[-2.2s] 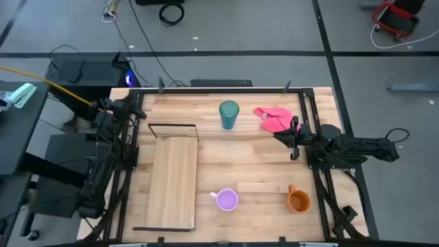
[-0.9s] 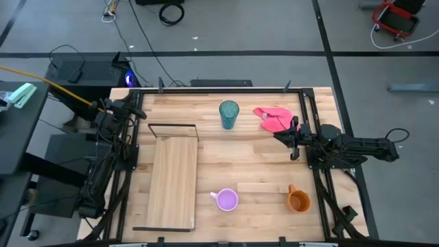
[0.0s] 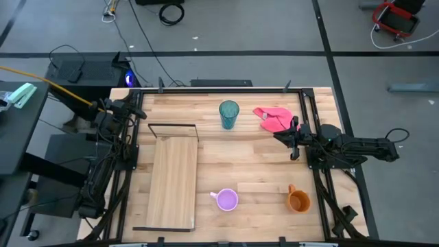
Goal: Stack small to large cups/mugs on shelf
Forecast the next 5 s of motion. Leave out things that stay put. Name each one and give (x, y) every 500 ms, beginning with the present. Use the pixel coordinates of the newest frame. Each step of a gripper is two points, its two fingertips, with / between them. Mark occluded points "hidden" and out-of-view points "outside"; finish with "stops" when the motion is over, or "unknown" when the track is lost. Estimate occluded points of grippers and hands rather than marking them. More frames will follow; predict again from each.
robot's left gripper: (135, 93)/(138, 94) (135, 93)/(138, 94) (135, 93)/(138, 94) (135, 93)/(138, 94) (134, 93)/(138, 94) (134, 93)/(138, 94) (134, 93)/(138, 94) (134, 92)/(138, 94) (144, 96)/(145, 97) (152, 105)/(152, 106) (145, 113)/(145, 115)
robot's right gripper: (273, 135)/(273, 133) (273, 135)/(273, 133) (273, 135)/(273, 133) (273, 135)/(273, 133) (273, 135)/(273, 133) (273, 135)/(273, 133) (273, 135)/(273, 133) (273, 135)/(273, 133) (273, 135)/(273, 133) (276, 131)/(276, 129) (294, 120)/(293, 118)

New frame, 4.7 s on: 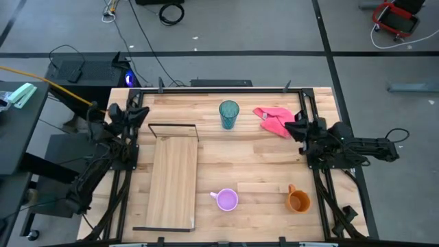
robot's left gripper: (149, 108)/(149, 110) (144, 116)/(144, 118) (145, 119)/(145, 122) (151, 120)/(150, 122) stops
robot's right gripper: (285, 125)/(285, 122) (295, 116)/(294, 113) (269, 97)/(271, 95) (253, 82)/(255, 81) (246, 83)/(248, 82) (236, 79)/(238, 77) (235, 93)/(237, 91) (232, 103)/(235, 99) (232, 103)/(236, 99) (235, 106)/(240, 102) (237, 109)/(241, 105)

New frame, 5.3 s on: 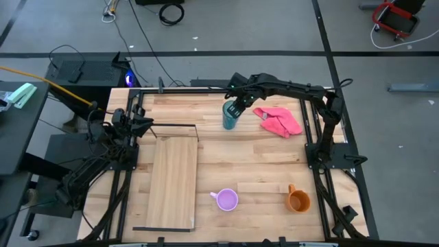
teal translucent cup: (231, 115) (231, 114) (217, 113) (216, 128) (215, 143) (213, 144) (212, 145) (210, 146) stops
robot's right gripper: (237, 108)/(239, 105) (236, 106)/(236, 106) (224, 103)/(224, 103) (221, 115)/(221, 114) (220, 131)/(220, 131) (214, 139)/(214, 139) (212, 139)/(212, 139) stops

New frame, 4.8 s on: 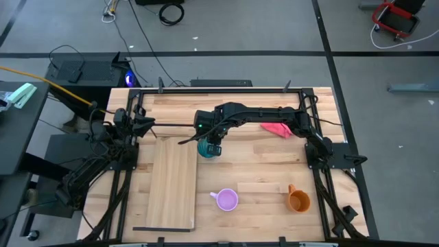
robot's left gripper: (155, 120)/(155, 123) (153, 123)/(152, 127) (150, 128)/(149, 132) (145, 135)/(143, 139) (132, 138)/(130, 142) (156, 140)/(154, 144) (185, 128)/(185, 131) (200, 135)/(200, 139) (209, 133)/(209, 138) (206, 127)/(206, 132) (205, 131)/(206, 136)
robot's right gripper: (210, 142)/(211, 139) (210, 141)/(211, 137) (211, 138)/(212, 133) (215, 126)/(217, 122) (218, 131)/(220, 126) (219, 148)/(220, 143) (236, 154)/(238, 148) (239, 154)/(241, 149) (239, 154)/(241, 149) (240, 159)/(242, 154) (241, 161)/(242, 156)

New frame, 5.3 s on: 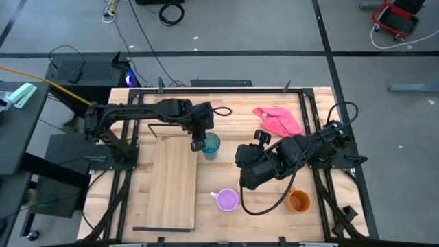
teal translucent cup: (209, 145) (209, 145) (208, 147) (207, 148) (200, 149) (189, 145) (180, 140) (169, 143) stops
robot's left gripper: (205, 133)/(206, 138) (207, 134)/(207, 138) (208, 135)/(208, 136) (203, 137)/(203, 137) (201, 139)/(201, 139) (190, 135)/(190, 135) (175, 130)/(175, 130) (166, 132)/(166, 133) (168, 135)/(168, 135) (168, 132)/(168, 133) (168, 131)/(169, 134)
robot's right gripper: (240, 160)/(242, 155) (240, 160)/(242, 155) (240, 160)/(242, 155) (241, 156)/(242, 151) (243, 156)/(245, 150) (267, 154)/(269, 149) (269, 160)/(272, 156) (266, 161)/(268, 157) stops

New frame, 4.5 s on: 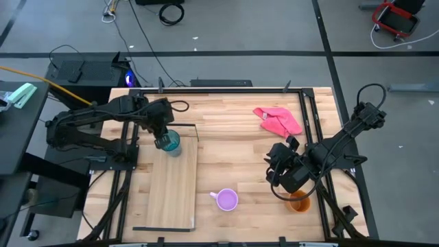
robot's left gripper: (168, 132)/(168, 133) (168, 131)/(169, 134) (167, 130)/(169, 135) (170, 124)/(172, 130) (184, 131)/(185, 137) (185, 148)/(185, 155) (184, 154)/(183, 160) stops
robot's right gripper: (265, 160)/(267, 155) (264, 160)/(266, 156) (264, 160)/(266, 156) (264, 160)/(266, 156) (266, 163)/(268, 159) (276, 174)/(278, 171) (296, 183)/(299, 180) (303, 195)/(307, 193) stops

